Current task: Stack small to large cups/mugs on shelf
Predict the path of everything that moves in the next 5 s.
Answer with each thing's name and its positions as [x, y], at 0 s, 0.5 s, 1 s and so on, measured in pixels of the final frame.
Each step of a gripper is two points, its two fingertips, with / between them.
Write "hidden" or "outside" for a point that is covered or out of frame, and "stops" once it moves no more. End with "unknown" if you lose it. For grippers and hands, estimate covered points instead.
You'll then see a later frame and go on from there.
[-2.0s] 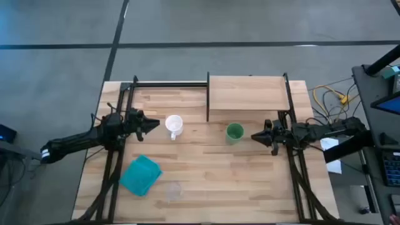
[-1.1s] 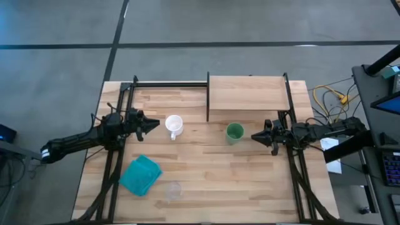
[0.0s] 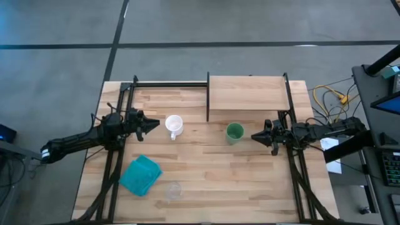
robot's left gripper: [161, 123]/[161, 125] [161, 123]/[161, 125] [160, 121]/[161, 123] [160, 120]/[161, 121] [158, 112]/[158, 115] [166, 95]/[167, 98] [166, 94]/[167, 97] [164, 92]/[165, 95] [163, 92]/[164, 95] [160, 91]/[161, 94] [158, 91]/[159, 95]
robot's right gripper: [251, 137]/[251, 136] [251, 137]/[251, 136] [251, 136]/[251, 135] [251, 134]/[251, 133] [255, 133]/[255, 132] [258, 127]/[258, 126] [251, 127]/[251, 125] [246, 137]/[246, 132] [238, 148]/[238, 142] [234, 142]/[234, 136] [234, 138]/[234, 133]

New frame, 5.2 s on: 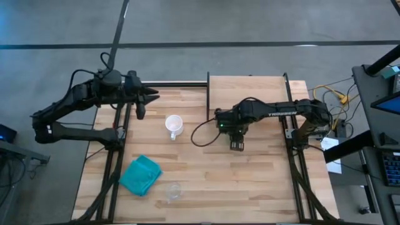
green plastic cup: hidden hidden hidden hidden [265, 103] [275, 91] [278, 88] stops
robot's right gripper: [234, 140]/[234, 135] [233, 141]/[233, 137] [234, 140]/[234, 139] [245, 131]/[245, 131] [259, 109]/[259, 109] [269, 93]/[269, 93] [272, 91]/[272, 91] [274, 91]/[274, 91] [272, 92]/[274, 91] [274, 91]/[277, 89] [272, 78]/[275, 77]

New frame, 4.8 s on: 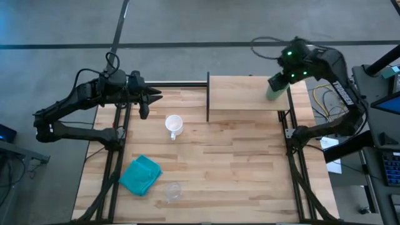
white mug: [174, 126] [174, 126] [174, 126] [174, 126] [174, 126] [174, 126] [184, 116] [195, 100] [215, 91] [230, 91] [234, 94]
robot's left gripper: [162, 92]/[163, 96] [161, 98]/[162, 101] [170, 114]/[171, 116] [178, 123]/[180, 125] [180, 127]/[182, 128] [181, 129]/[182, 130] [188, 122]/[188, 122] [194, 99]/[194, 99] [215, 91]/[215, 91] [229, 92]/[229, 92] [235, 95]/[235, 95]
robot's right gripper: [275, 81]/[278, 79] [265, 91]/[266, 89] [242, 116]/[242, 114] [240, 124]/[241, 121] [240, 124]/[241, 122] [240, 124]/[241, 122] [240, 124]/[241, 122] [244, 126]/[245, 124] [253, 122]/[254, 119] [260, 113]/[261, 110] [258, 113]/[260, 110]

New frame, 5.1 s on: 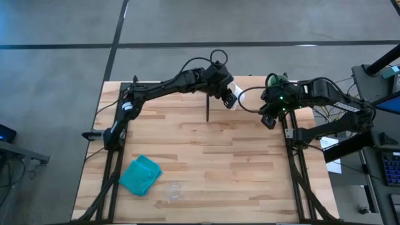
robot's left gripper: [235, 96]/[235, 96] [233, 95]/[233, 95] [234, 96]/[234, 96] [233, 95]/[234, 96] [233, 94]/[234, 95] [235, 92]/[236, 94] [235, 94]/[237, 95] [236, 96]/[237, 98] [238, 97]/[239, 98] [234, 94]/[235, 95] [219, 84]/[221, 85]
robot's right gripper: [259, 113]/[260, 110] [257, 112]/[259, 109] [255, 105]/[257, 102] [245, 103]/[247, 99] [244, 98]/[244, 98] [245, 99]/[245, 99] [243, 103]/[243, 103] [242, 104]/[242, 104] [244, 107]/[244, 107] [244, 104]/[244, 104] [238, 98]/[238, 98]

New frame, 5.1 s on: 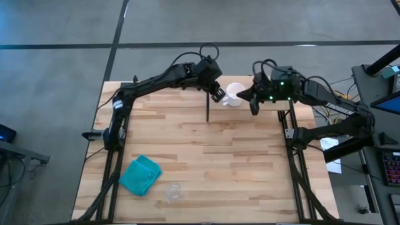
white mug: [235, 94] [236, 95] [239, 96] [240, 96] [240, 96] [240, 96] [243, 96] [245, 97] [247, 95] [250, 93] [251, 91]
robot's left gripper: [218, 84]/[220, 85] [224, 87]/[224, 87] [230, 90]/[230, 90] [232, 90]/[232, 90] [232, 92]/[232, 92] [232, 91]/[232, 91] [236, 95]/[236, 95] [239, 92]/[239, 92] stops
robot's right gripper: [237, 95]/[237, 95] [242, 88]/[242, 88] [242, 90]/[242, 90] [245, 102]/[245, 102] [238, 102]/[238, 102] [242, 97]/[242, 97] [247, 98]/[247, 98] [250, 93]/[250, 93] [251, 88]/[251, 88] [255, 83]/[255, 83] [253, 78]/[253, 78]

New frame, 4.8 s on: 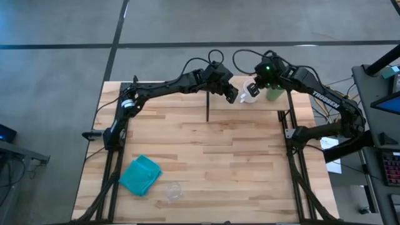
robot's left gripper: [238, 90]/[238, 90] [236, 88]/[236, 88] [215, 84]/[215, 84] [186, 108]/[186, 108] [175, 147]/[176, 149] [174, 176]/[176, 179] [174, 187]/[176, 190] [171, 185]/[172, 188] [174, 187]/[175, 189] [172, 184]/[173, 187] [173, 178]/[174, 181]
robot's right gripper: [254, 79]/[254, 79] [253, 75]/[253, 75] [247, 95]/[248, 95] [236, 124]/[236, 124] [232, 137]/[232, 135] [229, 143]/[230, 139] [229, 142]/[230, 139] [217, 156]/[216, 153] stops

